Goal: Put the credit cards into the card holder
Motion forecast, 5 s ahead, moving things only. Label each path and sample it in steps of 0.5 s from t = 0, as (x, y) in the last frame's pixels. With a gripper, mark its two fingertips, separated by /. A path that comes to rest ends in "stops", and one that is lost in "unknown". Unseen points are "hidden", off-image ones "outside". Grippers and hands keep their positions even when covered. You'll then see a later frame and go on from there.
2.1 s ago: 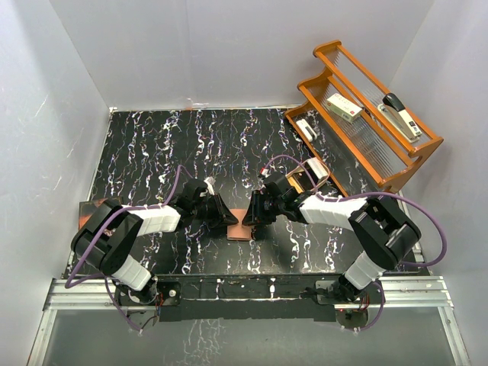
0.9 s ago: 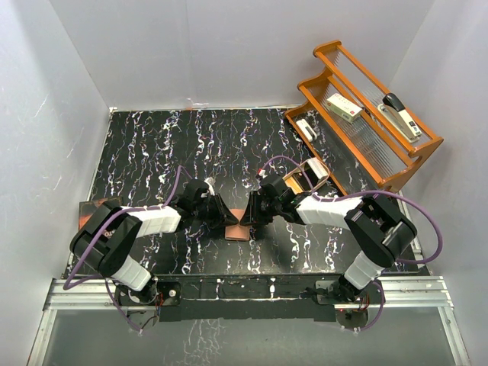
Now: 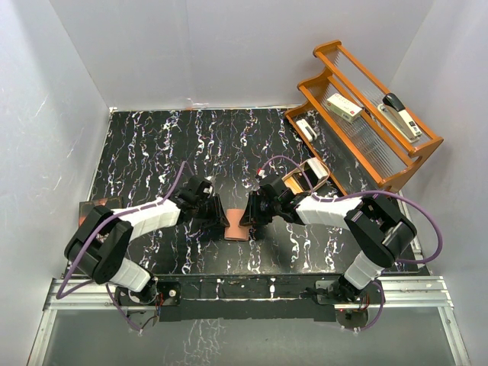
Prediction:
robot's left gripper: (224, 226)/(229, 224) (226, 226)/(229, 225) (228, 227)/(231, 225) (228, 227)/(231, 225) (228, 227)/(231, 226) (228, 227)/(231, 225) (230, 222)/(233, 221) (234, 220)/(237, 219) stops
robot's right gripper: (240, 222)/(244, 223) (239, 222)/(243, 222) (239, 222)/(243, 222) (240, 222)/(243, 222) (240, 222)/(243, 222) (240, 222)/(243, 221) (241, 218)/(245, 217) (246, 216)/(252, 216) (250, 216)/(256, 216) (247, 219)/(251, 219) (248, 221)/(251, 221)

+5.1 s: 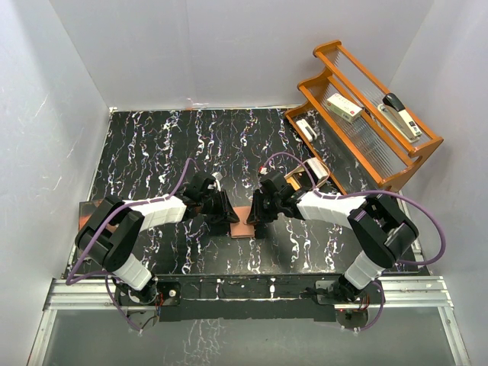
robot's left gripper: (236, 221)/(239, 220) (236, 221)/(239, 219) (236, 221)/(239, 219) (236, 221)/(239, 219) (236, 221)/(239, 219) (236, 221)/(239, 219) (236, 221)/(239, 219) (236, 221)/(239, 219) (236, 221)/(239, 220) (235, 222)/(238, 220) (212, 201)/(235, 195)
robot's right gripper: (248, 221)/(250, 221) (247, 221)/(250, 221) (247, 220)/(250, 220) (247, 220)/(249, 220) (247, 220)/(249, 220) (244, 218)/(246, 218) (244, 218)/(247, 218) (245, 219)/(247, 219) (245, 220)/(247, 220) (245, 221)/(247, 220) (239, 206)/(252, 204)

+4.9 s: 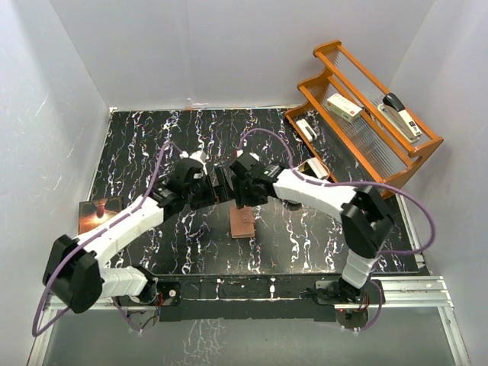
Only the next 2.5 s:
robot's left gripper: (212, 202)/(235, 195) (198, 179)/(224, 175) (183, 192)/(208, 188) (184, 194)/(209, 188) (184, 191)/(208, 185) (188, 184)/(212, 180)
robot's right gripper: (239, 207)/(251, 205) (246, 175)/(275, 174) (261, 188)/(288, 191) (260, 186)/(287, 190) (260, 185)/(286, 189) (261, 179)/(287, 183)

